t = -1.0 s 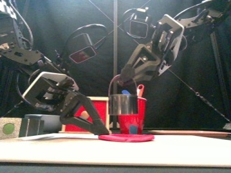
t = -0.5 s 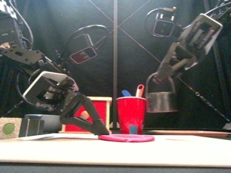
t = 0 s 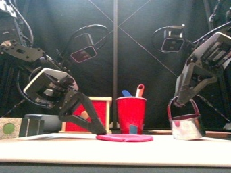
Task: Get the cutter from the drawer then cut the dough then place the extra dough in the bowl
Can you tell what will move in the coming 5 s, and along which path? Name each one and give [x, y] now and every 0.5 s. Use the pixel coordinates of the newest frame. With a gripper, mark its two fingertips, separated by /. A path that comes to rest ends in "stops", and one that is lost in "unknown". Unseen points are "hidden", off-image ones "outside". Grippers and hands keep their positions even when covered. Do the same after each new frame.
pink dough: [125, 138] [125, 137] [125, 137] [125, 138] [125, 138] [125, 138] [125, 138] [122, 106] [102, 96] [79, 93] [56, 90]
left gripper: [104, 135]/[106, 133] [105, 130]/[107, 128] [106, 119]/[109, 116] [112, 129]/[117, 126] [115, 134]/[120, 131] [117, 136]/[121, 134] [119, 137]/[122, 135] [116, 99]/[119, 96] [98, 86]/[101, 84] [77, 83]/[79, 81] [55, 80]/[58, 79]
right gripper: [179, 105]/[174, 104] [182, 103]/[174, 108] [174, 91]/[168, 98] [173, 86]/[166, 95] [173, 85]/[166, 95] [174, 84]/[166, 95] [174, 84]/[166, 95] [173, 82]/[165, 94] [172, 83]/[164, 94] [171, 84]/[164, 95] [171, 85]/[163, 97]

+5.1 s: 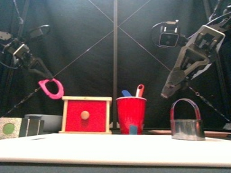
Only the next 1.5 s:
left gripper: [51, 80]/[53, 78] [54, 81]/[57, 79] [57, 83]/[60, 79] [60, 84]/[63, 79]
right gripper: [171, 86]/[163, 97] [161, 79]/[155, 89] [151, 73]/[147, 82] [144, 68]/[140, 76]

